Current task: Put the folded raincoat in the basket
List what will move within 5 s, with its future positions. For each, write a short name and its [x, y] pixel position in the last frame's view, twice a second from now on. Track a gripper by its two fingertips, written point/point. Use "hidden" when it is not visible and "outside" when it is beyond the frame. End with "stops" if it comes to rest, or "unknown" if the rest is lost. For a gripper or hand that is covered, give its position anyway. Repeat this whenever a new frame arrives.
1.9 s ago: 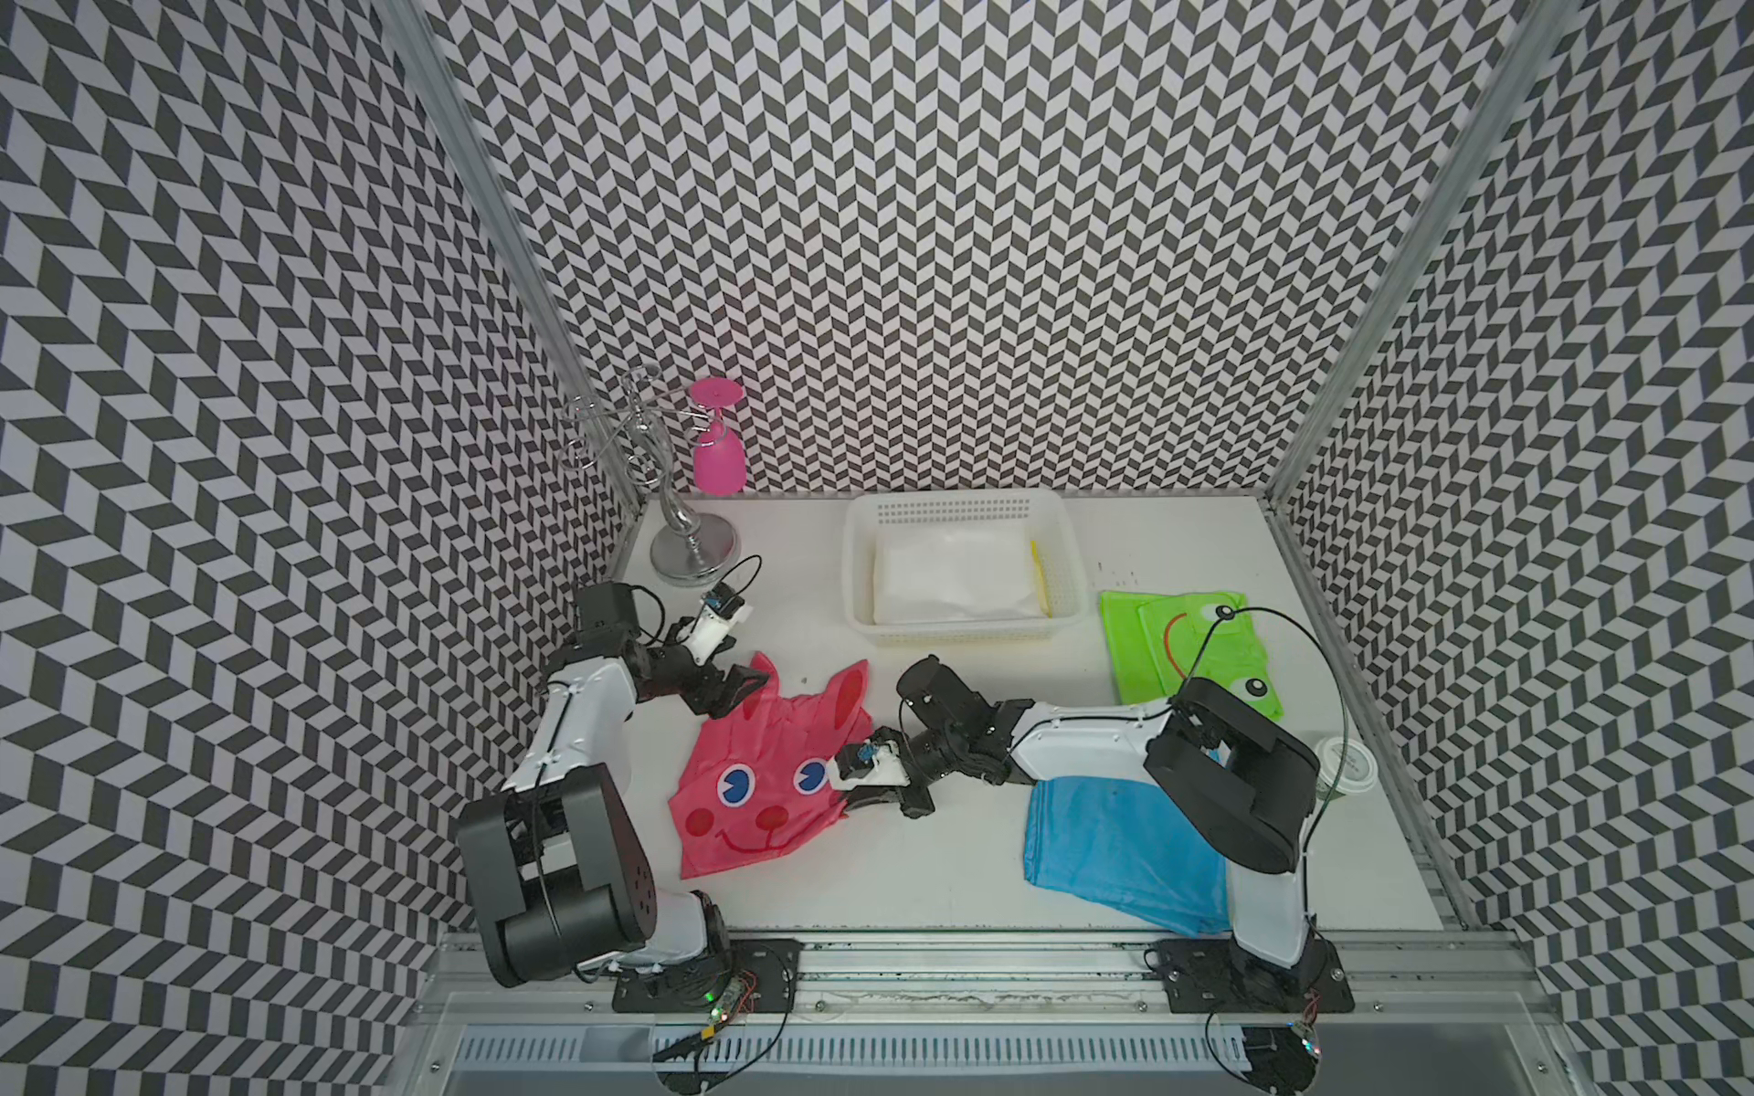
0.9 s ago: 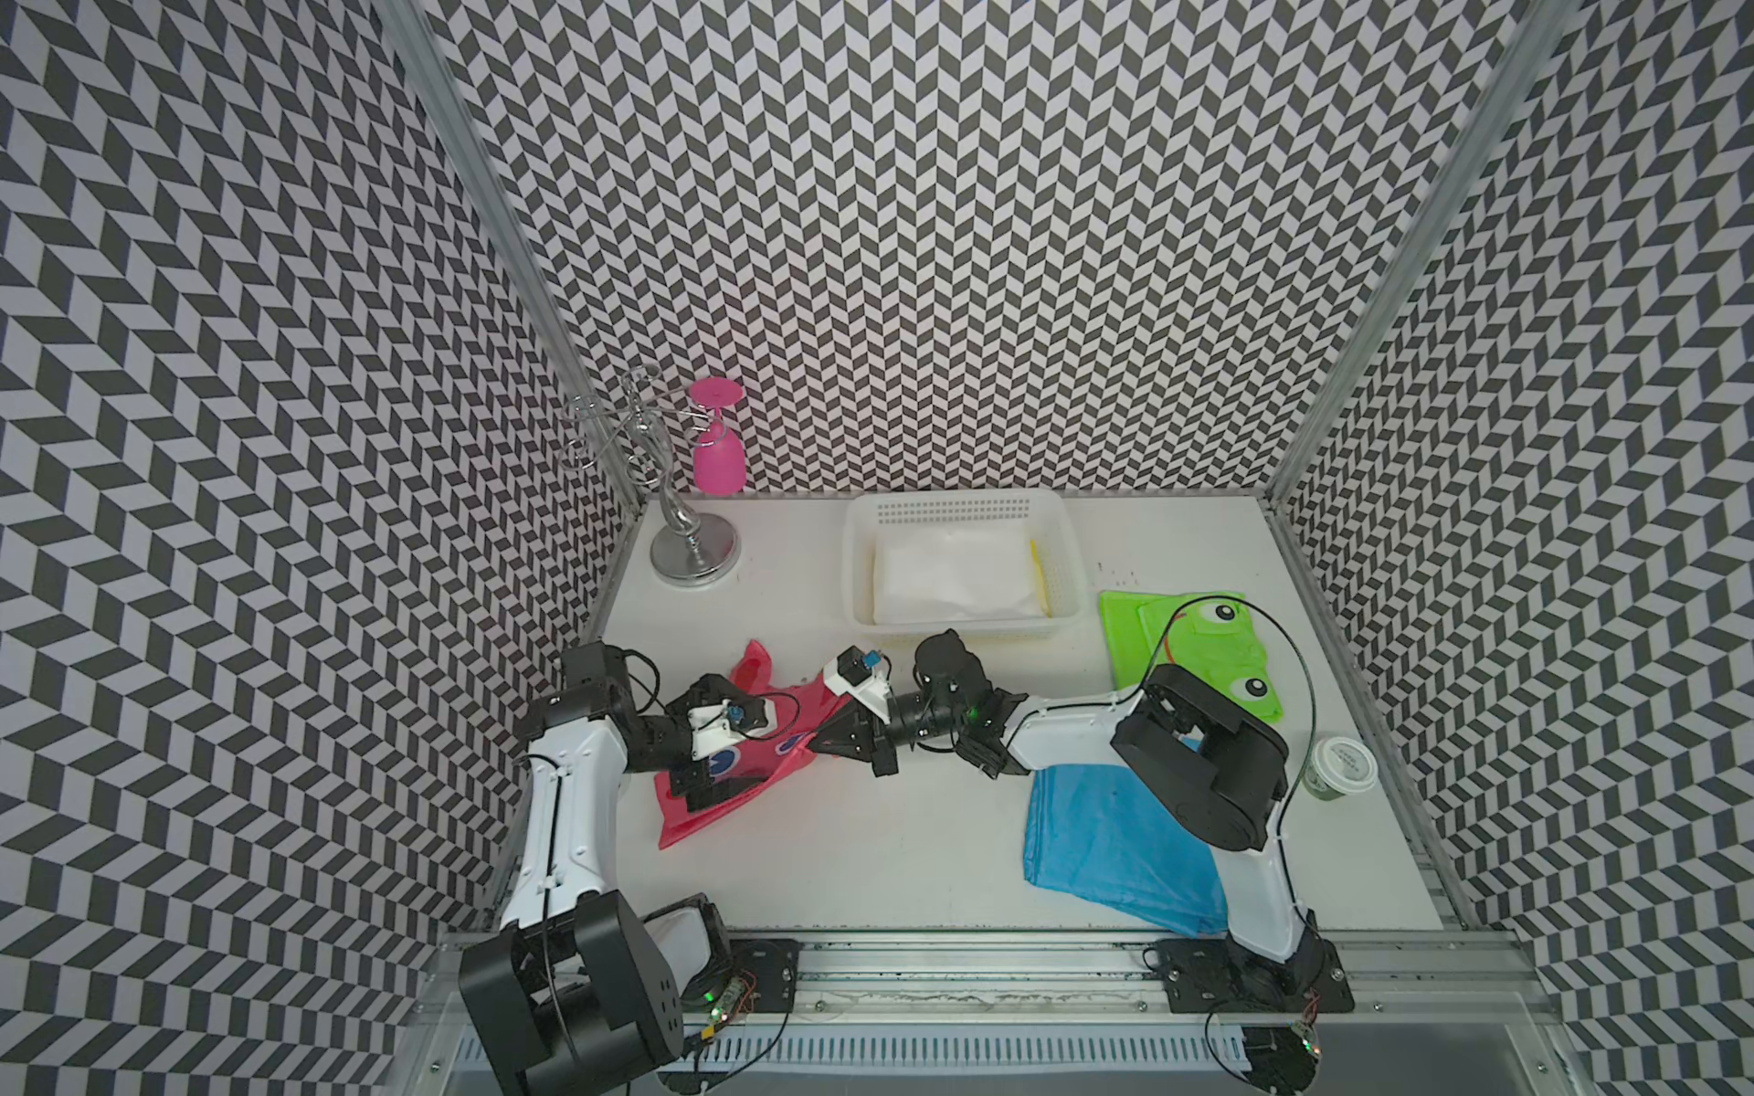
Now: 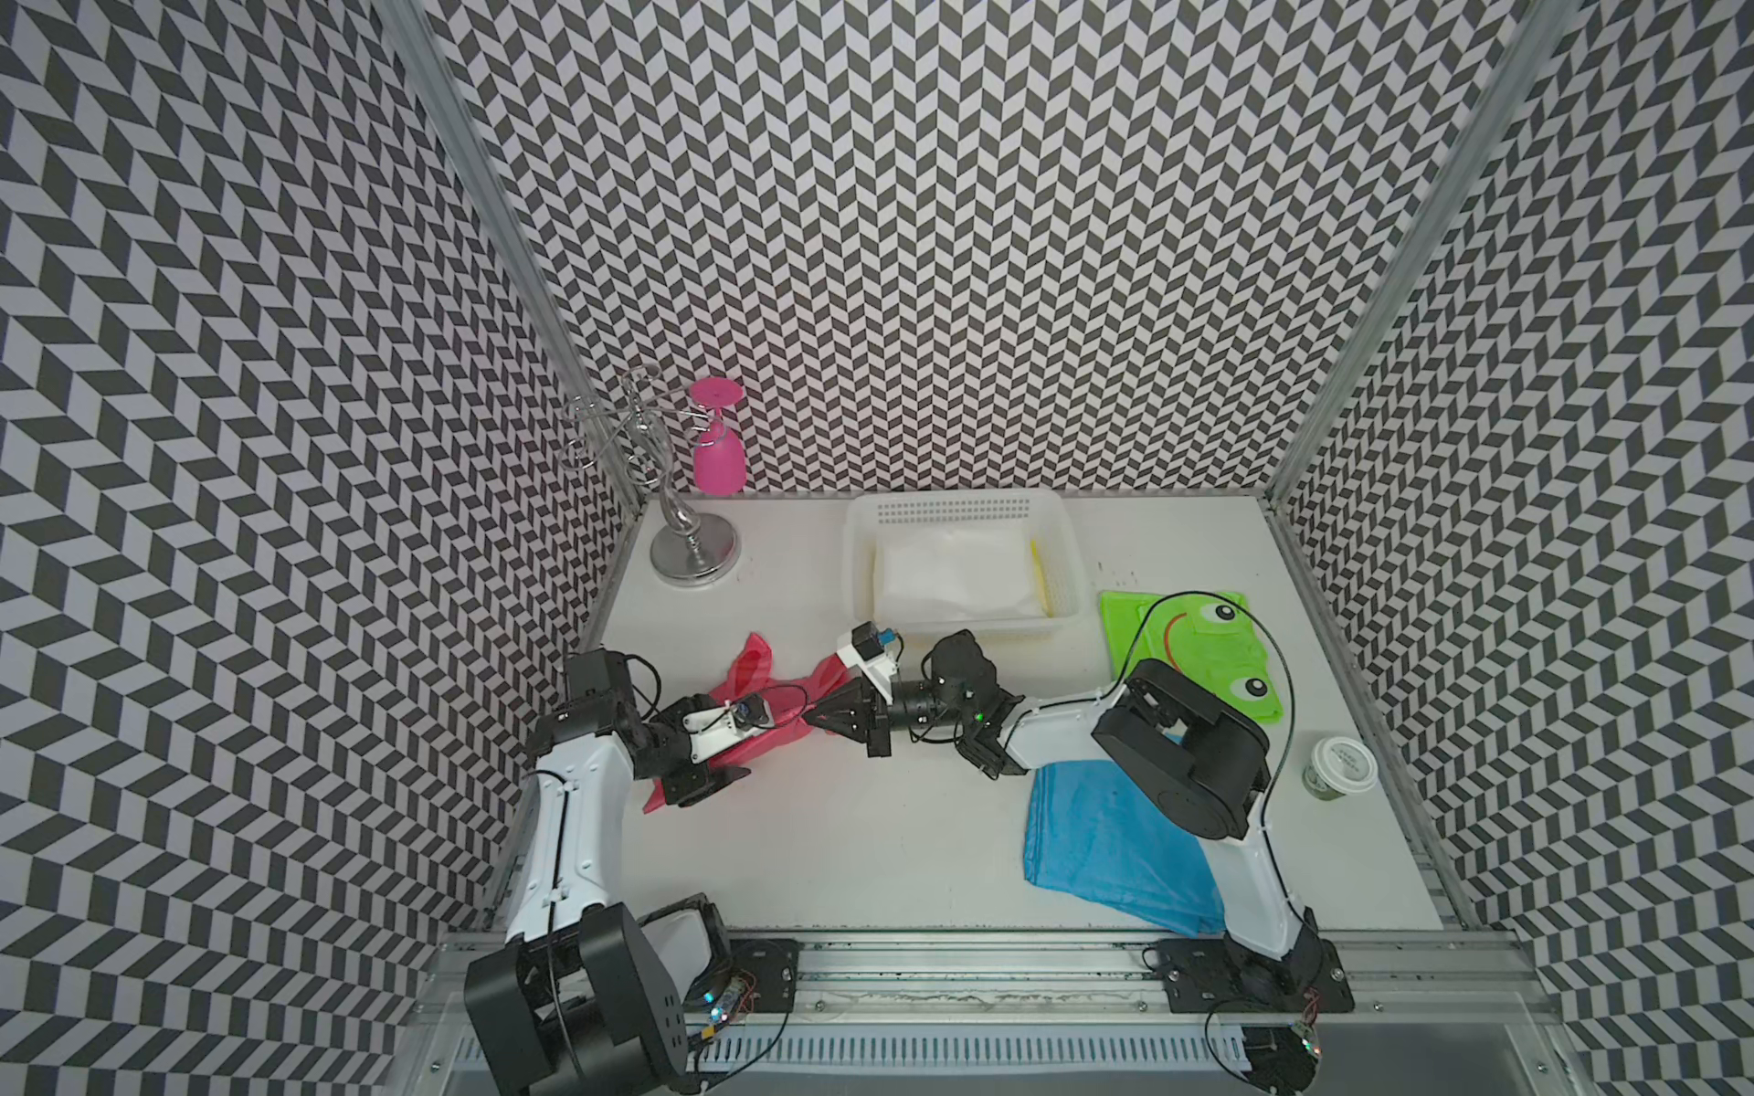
pink bunny raincoat: [751, 718] [789, 690] [819, 688] [833, 683] [873, 627] [924, 506] [959, 438] [960, 454] [955, 487] [949, 520] [949, 542]
robot's left gripper: [731, 725]/[745, 773] [725, 706]/[726, 710] [754, 686]/[755, 690] [783, 663]/[784, 671] [792, 619]/[792, 622] [863, 462]/[863, 465] [899, 392]/[900, 394] [897, 406]/[897, 408] [883, 482]/[887, 500] [849, 484]/[860, 528] [850, 495]/[864, 537]
robot's right gripper: [803, 715]/[804, 713] [840, 726]/[839, 710] [860, 711]/[867, 652] [855, 683]/[856, 679] [904, 606]/[905, 601] [974, 467]/[977, 463] [1002, 383]/[1005, 380] [994, 416]/[996, 413] [996, 502]/[998, 498] [986, 551]/[986, 547] [993, 571]/[993, 562]

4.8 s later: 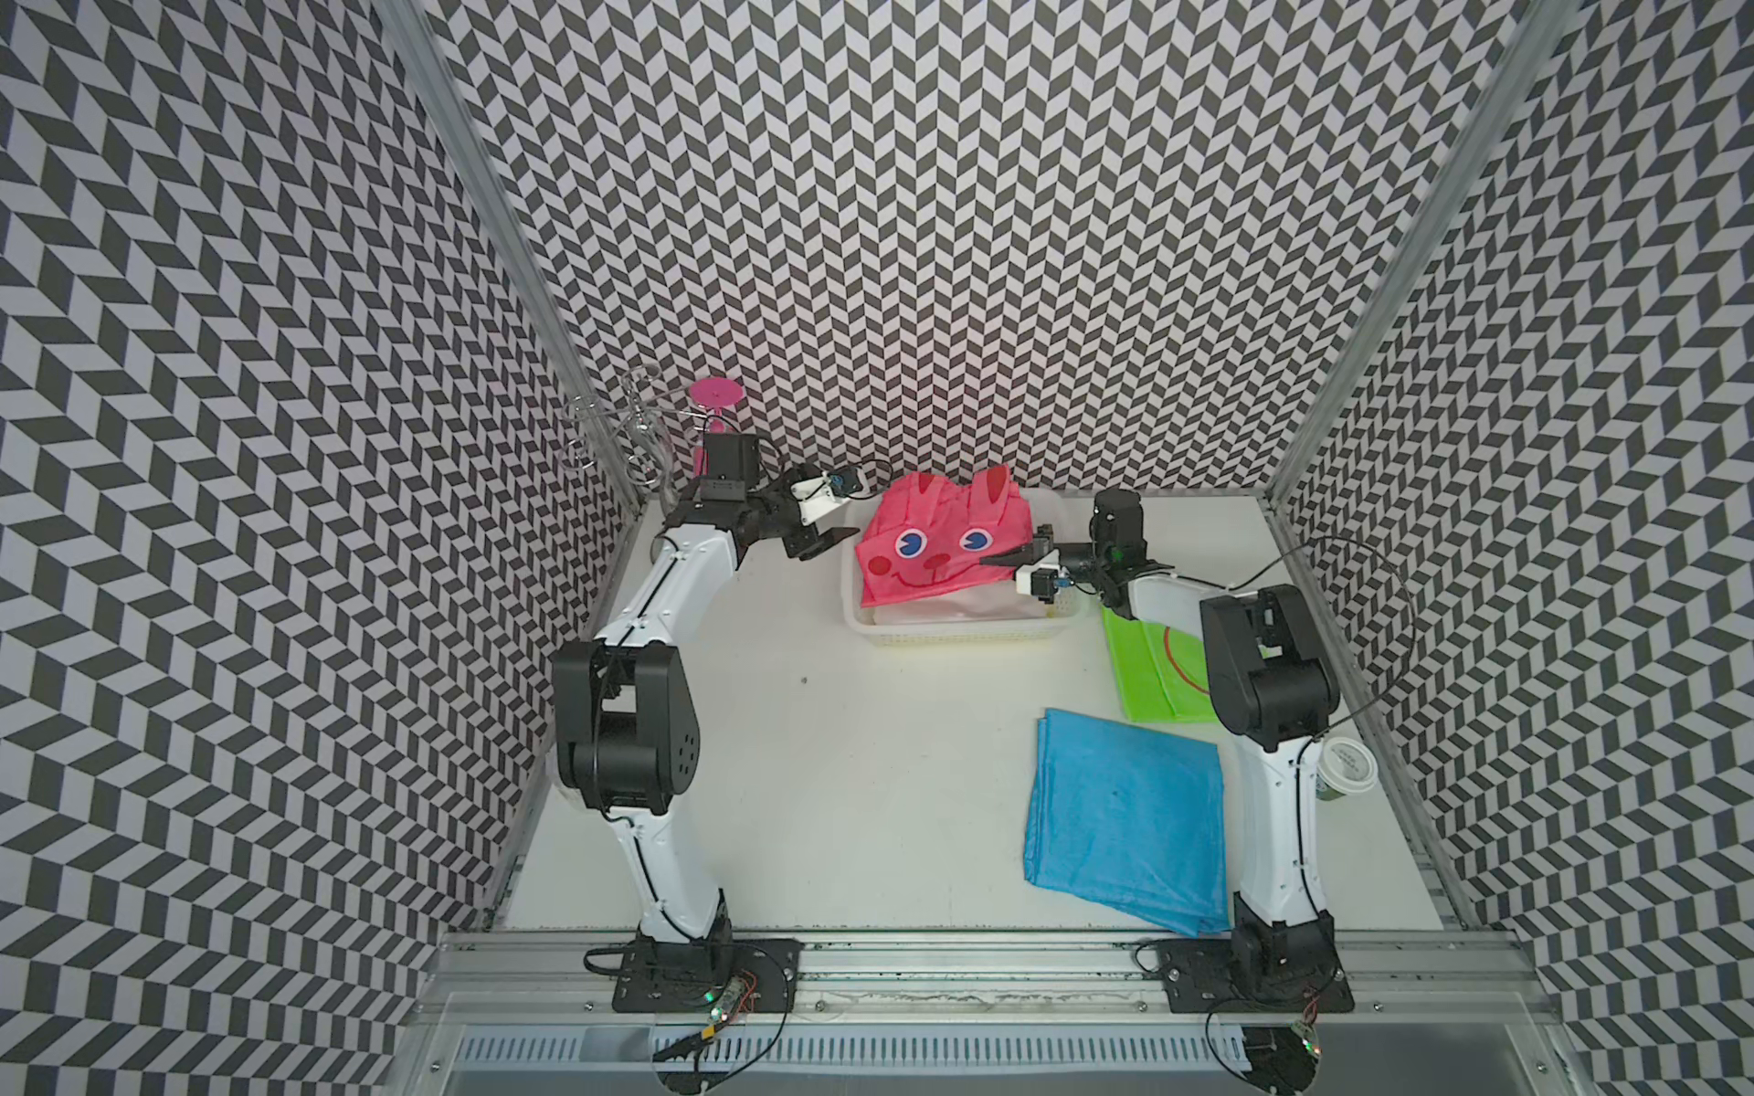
pink bunny raincoat: [946, 540] [954, 545] [963, 550] [972, 553] [977, 556] [976, 558] [972, 559] [969, 554] [968, 552] [968, 553] [947, 549]
robot's left gripper: [841, 485]/[856, 529] [860, 502]/[873, 544] [871, 508]/[883, 550] [885, 530]/[898, 569] [880, 541]/[898, 579] [873, 547]/[898, 580] [860, 545]/[888, 575] [846, 559]/[875, 588] [830, 607]/[871, 652] [778, 625]/[826, 667] [763, 615]/[815, 655]
robot's right gripper: [984, 564]/[984, 560] [1002, 575]/[1001, 570] [1010, 574]/[1008, 545] [1044, 561]/[1041, 529] [1096, 526]/[1097, 494] [976, 540]/[978, 538] [999, 588]/[1001, 588] [984, 587]/[989, 586] [1103, 474]/[1163, 482] [1094, 556]/[1143, 574] [993, 573]/[1040, 576]

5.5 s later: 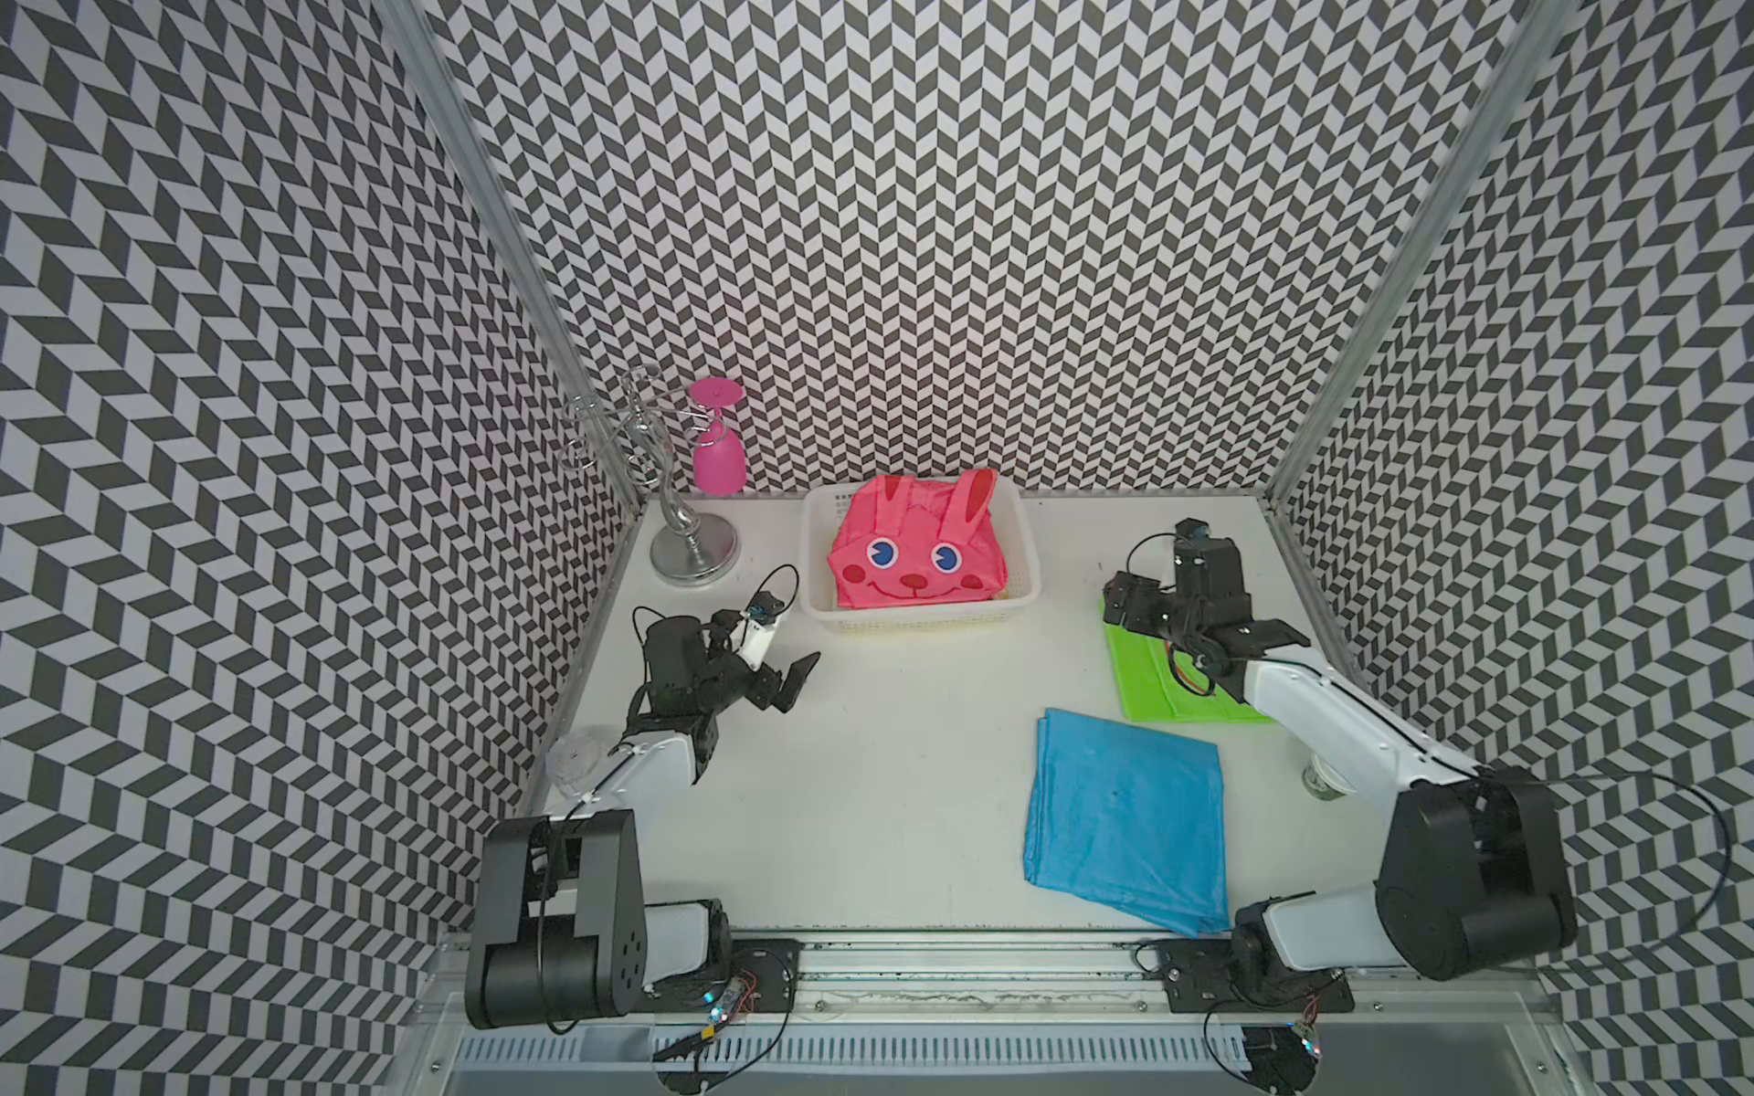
blue folded raincoat: [1126, 819] [1126, 819] [1126, 819] [1126, 819] [1047, 813] [975, 803] [968, 800] [949, 792] [946, 792] [940, 790] [929, 785]
robot's left gripper: [763, 616]/[816, 655] [767, 619]/[818, 659] [769, 623]/[819, 662] [769, 622]/[820, 662] [770, 625]/[820, 665] [770, 626]/[816, 669] [861, 697]/[885, 755] [855, 717]/[879, 773] [833, 717]/[851, 781] [820, 752]/[832, 820] [815, 693]/[837, 757]
robot's right gripper: [1109, 589]/[1168, 603] [1095, 653]/[1142, 660] [1091, 658]/[1111, 658] [1042, 708]/[1088, 709] [944, 780]/[984, 770] [869, 801]/[904, 774] [1007, 801]/[1046, 805] [982, 780]/[1018, 779] [1035, 765]/[1066, 766] [1020, 814]/[1033, 814] [997, 842]/[1014, 844]

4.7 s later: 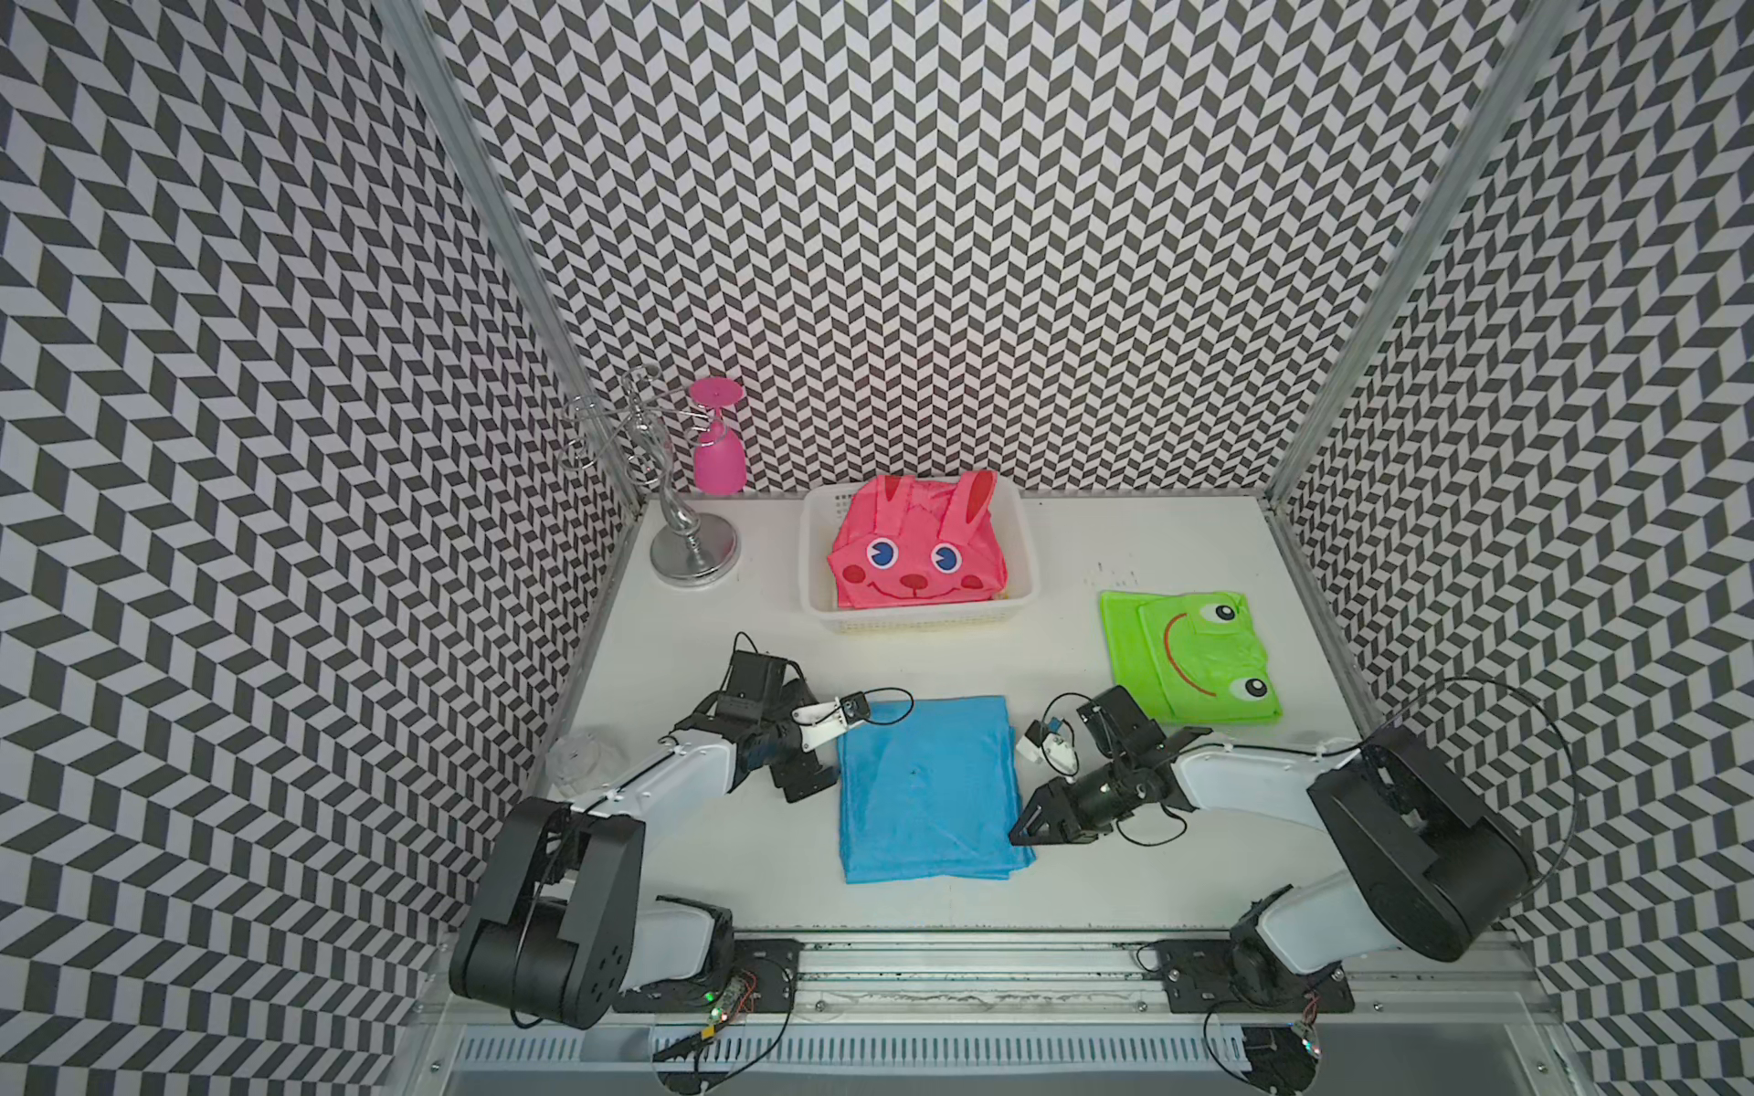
blue folded raincoat: [935, 789] [924, 781] [911, 779] [907, 775] [907, 775] [907, 775] [907, 775] [907, 760] [910, 755] [913, 745] [916, 721]
robot's left gripper: [815, 707]/[836, 772] [791, 706]/[818, 764] [823, 766]/[840, 806] [821, 764]/[831, 789] [817, 759]/[829, 793] [808, 741]/[817, 800] [817, 778]/[799, 843] [829, 784]/[812, 827] [842, 758]/[818, 826] [857, 744]/[842, 816] [856, 693]/[857, 716]
robot's right gripper: [1011, 841]/[1026, 841] [998, 837]/[1012, 840] [985, 835]/[986, 836] [979, 795]/[1001, 792] [967, 843]/[976, 785] [1021, 848]/[999, 796] [982, 849]/[969, 829] [962, 807]/[961, 804] [985, 754]/[985, 751] [985, 698]/[986, 695] [989, 679]/[991, 677]

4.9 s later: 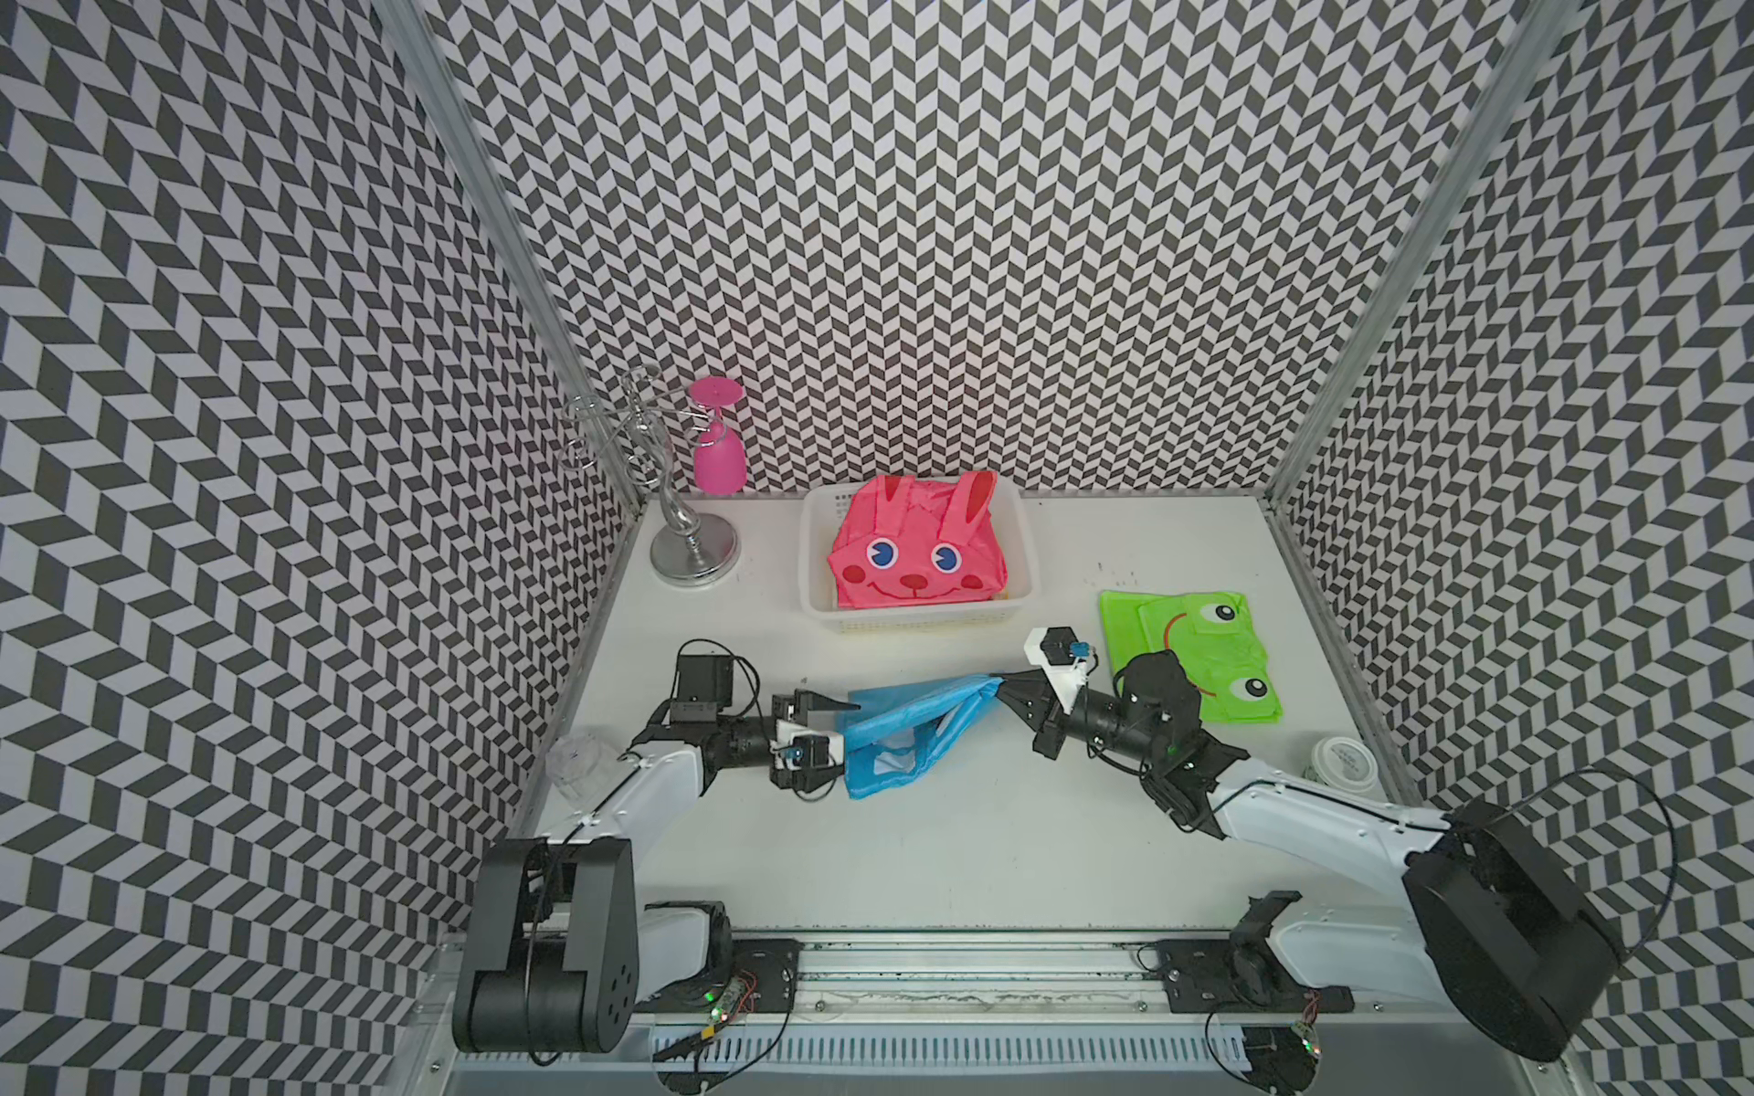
blue folded raincoat: [913, 729] [924, 699] [924, 658] [917, 653] [911, 649] [910, 623] [906, 580] [905, 557] [910, 528] stops
robot's left gripper: [858, 708]/[857, 763] [855, 680]/[855, 682] [854, 634]/[857, 688] [857, 655]/[862, 726] [865, 653]/[868, 668] [853, 581]/[853, 584] [862, 517]/[864, 519] [863, 488]/[867, 493] [866, 450]/[870, 455] [868, 480]/[879, 491] [857, 460]/[882, 484]
robot's right gripper: [988, 682]/[989, 680] [993, 669]/[994, 667] [990, 622]/[992, 620] [983, 617]/[984, 616] [985, 611]/[986, 611] [986, 591]/[987, 590] [980, 530]/[981, 529] [979, 503]/[981, 502] [981, 469]/[982, 468] [982, 488]/[984, 487] [978, 467]/[985, 466]

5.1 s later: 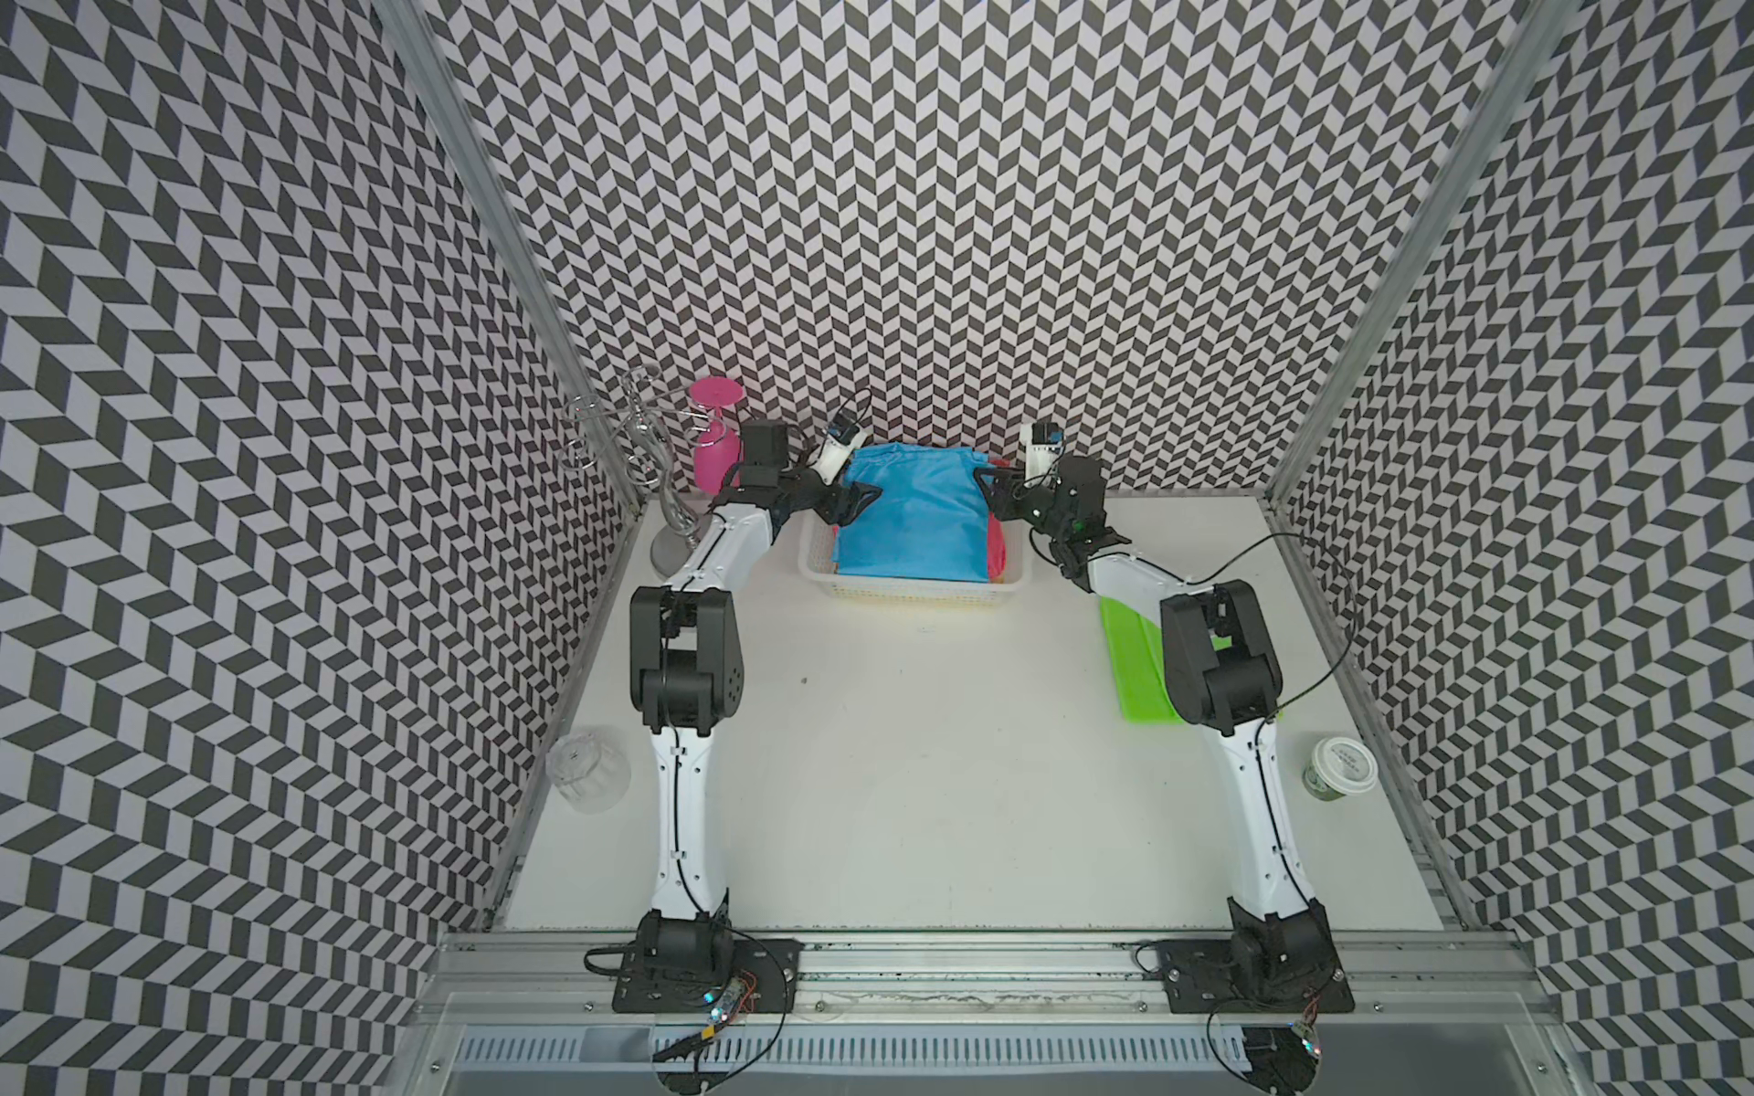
green frog raincoat: [1189, 658] [1189, 658] [1189, 658] [1170, 656] [1123, 671] [1093, 690] [1091, 690] [1093, 690] [1077, 703] [1011, 714] [992, 710]
robot's left gripper: [853, 462]/[880, 489] [826, 428]/[870, 469] [787, 444]/[846, 483] [818, 593]/[865, 636] [824, 617]/[866, 665] [880, 647]/[910, 706] [959, 678]/[989, 733] [997, 692]/[1021, 726] [1008, 761]/[1017, 797] [963, 729]/[972, 779] [903, 699]/[934, 732]
robot's right gripper: [976, 468]/[990, 468] [994, 466]/[1019, 467] [1111, 546]/[1147, 559] [1110, 628]/[1141, 638] [1028, 691]/[1057, 690] [1057, 708]/[1087, 713] [1134, 677]/[1162, 696] [1154, 707]/[1180, 729] [1136, 714]/[1156, 728] [1060, 734]/[1073, 738] [1064, 730]/[1087, 741]

